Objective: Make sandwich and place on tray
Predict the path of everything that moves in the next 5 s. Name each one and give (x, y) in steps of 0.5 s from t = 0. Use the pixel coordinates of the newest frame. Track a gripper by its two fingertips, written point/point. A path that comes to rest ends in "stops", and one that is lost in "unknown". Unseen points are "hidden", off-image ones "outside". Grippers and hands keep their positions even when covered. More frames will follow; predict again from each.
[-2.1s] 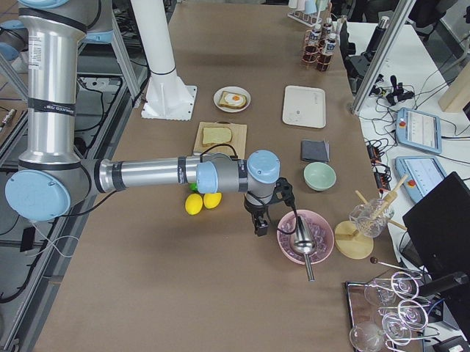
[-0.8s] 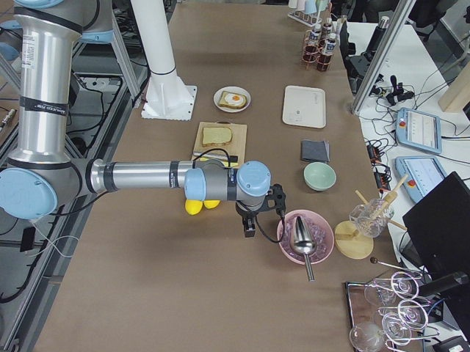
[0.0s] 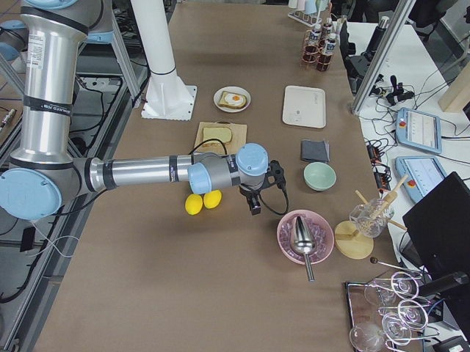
robot's right gripper: (245, 186)/(253, 208) (244, 176)/(252, 198) (243, 152)/(248, 172) (232, 133)/(232, 153) (223, 120)/(222, 138) (220, 118)/(219, 136) (219, 128)/(217, 144) (217, 132)/(216, 146) (217, 135)/(216, 146) (217, 141)/(217, 143) (221, 137)/(221, 138)

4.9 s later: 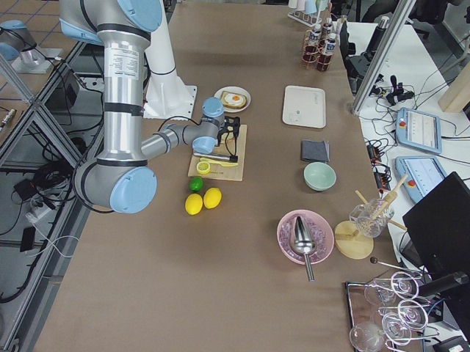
plain bread slice: (217, 136) (221, 122) (226, 109) (230, 95) (231, 95) (231, 95) (232, 94) (232, 94) hidden hidden (232, 94)
robot's left gripper: outside outside outside outside outside outside outside outside (251, 7)/(251, 9) (252, 23)/(252, 25) (249, 43)/(249, 46)
robot's right gripper: (219, 139)/(219, 140) (226, 125)/(226, 126) (230, 105)/(230, 105) (230, 95)/(230, 96) (229, 92)/(229, 93) (230, 95)/(230, 95) (232, 94)/(230, 98) (235, 90)/(231, 103) (246, 92)/(242, 108) (252, 101)/(250, 118) (255, 106)/(252, 124)

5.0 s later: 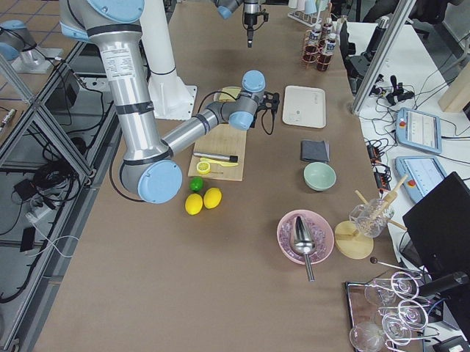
plain bread slice: (232, 94) (232, 94) (232, 94) (232, 94) (232, 94) (232, 94) (232, 94) (249, 91) (268, 87) (285, 85) (296, 91)
round white plate: (232, 99) (232, 99) (232, 99) (232, 99) (232, 99) (232, 99) (232, 99) (249, 96) (267, 92) (284, 90) (295, 96)
bread slice with fried egg: (233, 100) (233, 100) (233, 100) (233, 100) (233, 100) (233, 100) (233, 100) (250, 96) (268, 93) (286, 91) (297, 96)
robot's left gripper: (249, 43)/(249, 47) (244, 60)/(243, 65) (238, 74)/(237, 80) (236, 82)/(235, 87) (234, 84)/(234, 88) (233, 86)/(232, 89) (232, 88)/(232, 88) (235, 86)/(235, 86) (256, 77)/(256, 77) (283, 77)/(283, 77) (297, 85)/(297, 85)
robot's right gripper: (255, 107)/(252, 124) (256, 116)/(254, 134) (255, 124)/(254, 142) (254, 126)/(253, 144) (254, 126)/(253, 144) (255, 126)/(253, 144) (258, 126)/(256, 145) (260, 128)/(259, 148) (257, 141)/(257, 161) (255, 148)/(255, 169) (256, 148)/(256, 169)

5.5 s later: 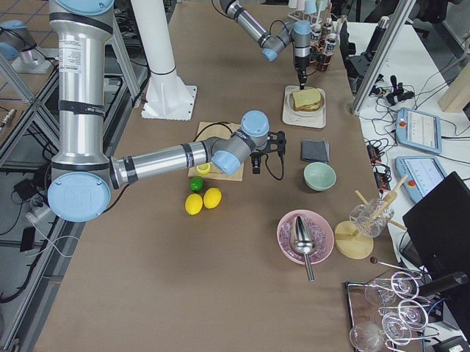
robot's left gripper: (301, 88)/(301, 88) (301, 89)/(301, 90) (296, 76)/(300, 80) (293, 44)/(295, 50) (293, 7)/(291, 15) outside outside outside outside outside outside
robot's right gripper: (256, 148)/(256, 169) (256, 148)/(257, 169) (257, 148)/(257, 169) (260, 151)/(261, 172) (264, 169)/(266, 190) (267, 190)/(271, 212) (267, 206)/(270, 229) (265, 219)/(267, 244) (259, 222)/(261, 247) (254, 218)/(255, 242) (254, 215)/(256, 239)

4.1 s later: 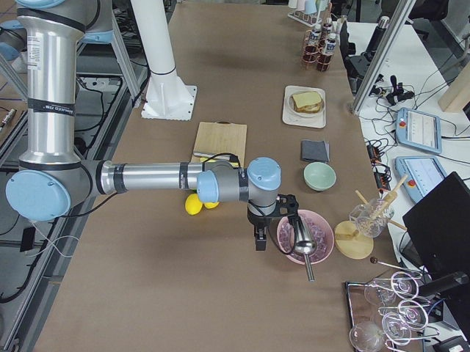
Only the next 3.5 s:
robot's right gripper: (257, 222)/(259, 247) (254, 217)/(255, 241) (254, 214)/(256, 239) (254, 215)/(256, 239) (253, 215)/(255, 239) (250, 216)/(251, 240) stops

